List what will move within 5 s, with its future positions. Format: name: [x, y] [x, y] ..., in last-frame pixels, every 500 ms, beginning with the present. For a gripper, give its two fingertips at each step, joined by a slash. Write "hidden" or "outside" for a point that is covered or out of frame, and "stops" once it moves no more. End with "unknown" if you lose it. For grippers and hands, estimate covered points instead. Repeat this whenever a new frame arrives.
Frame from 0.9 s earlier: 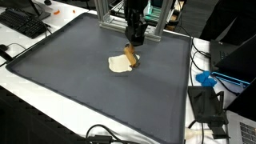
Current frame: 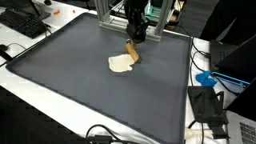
wooden dough roller: [133, 51] [134, 47] [133, 43] [136, 35] [141, 25] [145, 15] [146, 12] [147, 8] stops
gripper: [131, 30]/[136, 37] [131, 28]/[137, 34] [130, 23]/[136, 29] [131, 12]/[139, 17] outside/[146, 2] outside outside outside outside outside outside

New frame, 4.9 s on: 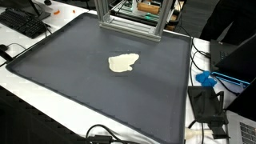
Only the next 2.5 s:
gripper: outside outside outside outside outside/[140, 4] outside/[141, 4]

